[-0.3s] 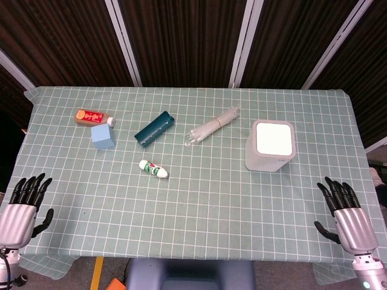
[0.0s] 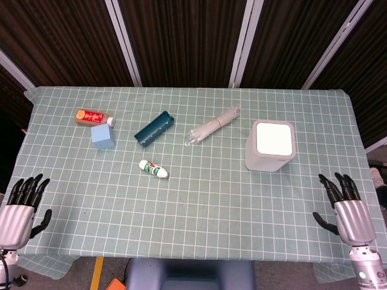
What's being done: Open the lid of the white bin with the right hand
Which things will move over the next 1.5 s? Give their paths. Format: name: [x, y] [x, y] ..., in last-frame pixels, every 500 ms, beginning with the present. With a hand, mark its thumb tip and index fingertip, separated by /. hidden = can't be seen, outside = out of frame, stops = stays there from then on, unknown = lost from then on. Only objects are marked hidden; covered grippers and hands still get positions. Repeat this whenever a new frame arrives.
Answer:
right robot hand: [314, 213]/[320, 175] [287, 190]/[286, 153] [274, 182]/[271, 147] [291, 173]/[294, 138]

